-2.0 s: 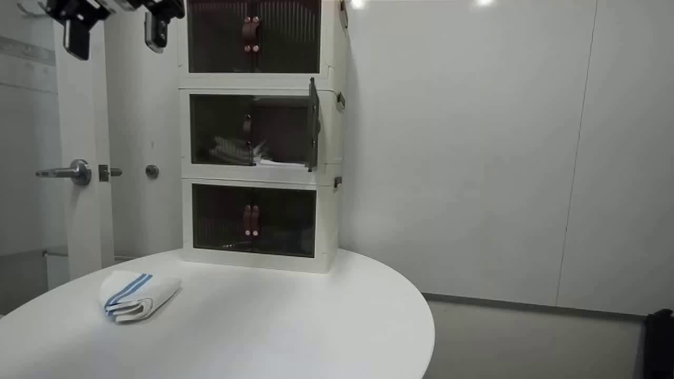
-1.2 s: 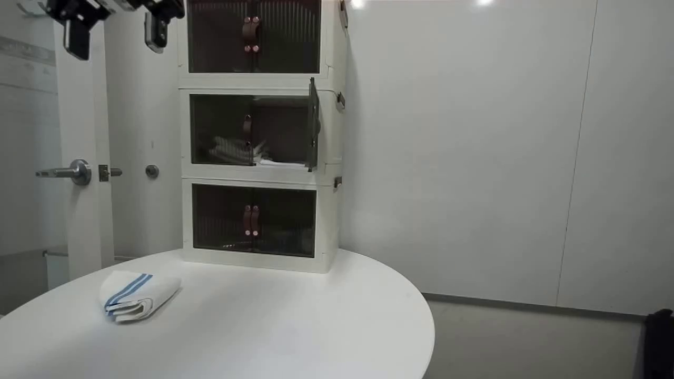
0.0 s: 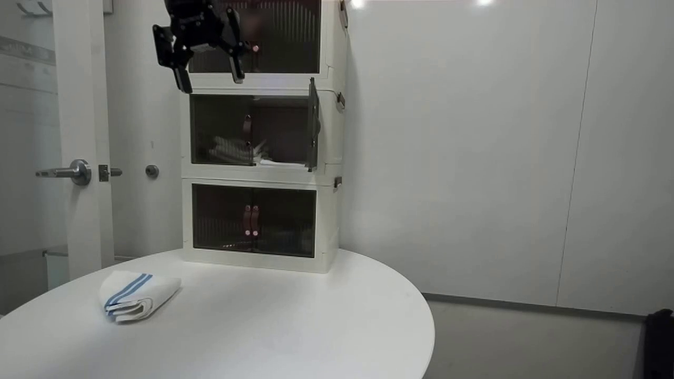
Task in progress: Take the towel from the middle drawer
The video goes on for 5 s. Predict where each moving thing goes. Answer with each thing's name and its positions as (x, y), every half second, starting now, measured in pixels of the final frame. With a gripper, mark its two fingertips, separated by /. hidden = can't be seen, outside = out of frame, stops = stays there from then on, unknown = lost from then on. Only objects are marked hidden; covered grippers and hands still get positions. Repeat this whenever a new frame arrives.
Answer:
gripper: (239, 84)/(192, 94) (258, 95)/(216, 104) (262, 97)/(222, 105) (264, 96)/(224, 105) (282, 101)/(246, 113) (297, 113)/(265, 124) (301, 129)/(271, 138) (298, 137)/(270, 145) (295, 145)/(267, 154) (293, 151)/(266, 160) (300, 154)/(272, 164)

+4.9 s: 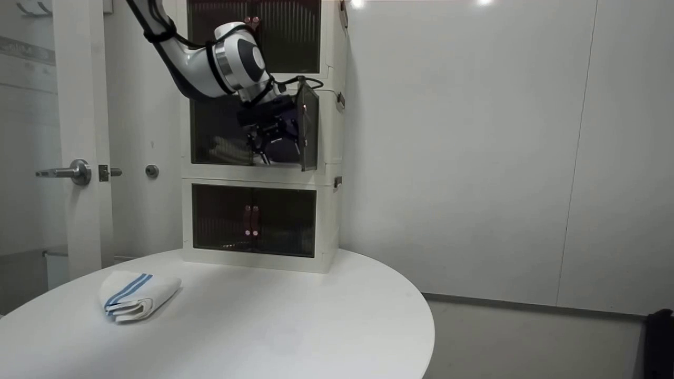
gripper: (298, 154)/(271, 164) (312, 145)/(285, 158) (301, 140)/(273, 152) (296, 141)/(269, 153) (295, 146)/(268, 157) (294, 152)/(268, 161) (299, 164)/(274, 173) (300, 162)/(277, 172) (295, 170)/(282, 176) (291, 171)/(290, 172) (293, 168)/(291, 168)

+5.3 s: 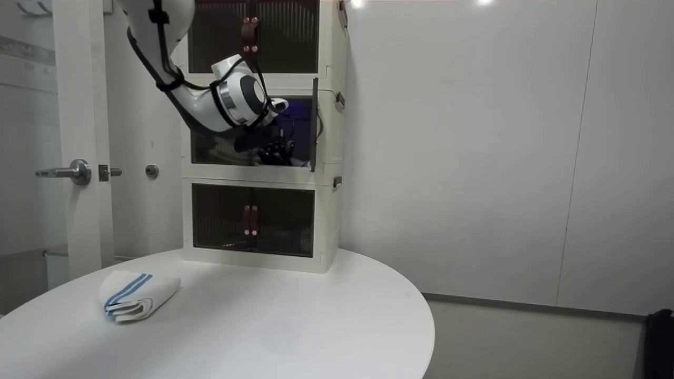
white towel with red stripes: (280, 162) (278, 152) (276, 141) (271, 134) (251, 142) (221, 171) (192, 200) (161, 225) (126, 234) (103, 241) (105, 261)
gripper: (290, 169)/(288, 169) (288, 164)/(286, 164) (295, 126)/(293, 126) (262, 121)/(260, 122) (235, 136)/(233, 137) (207, 161)/(205, 161) (189, 186)/(187, 186) (164, 211)/(161, 210) (134, 217)/(131, 216) (109, 218)/(106, 216) (133, 223)/(110, 213)

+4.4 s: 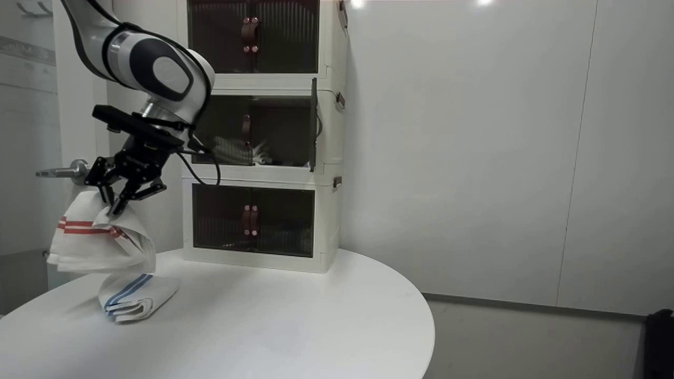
white towel with red stripes: (102, 237) (105, 257) (108, 277) (110, 291) stops
gripper: (111, 217)/(108, 216) (126, 223)/(106, 215) (181, 207)/(142, 194) (214, 186)/(177, 180) (199, 177)/(164, 173) (200, 178)/(164, 175) (175, 180)/(134, 180) (159, 170)/(116, 172) (159, 151)/(121, 151) (163, 140)/(128, 141) (161, 134)/(127, 135)

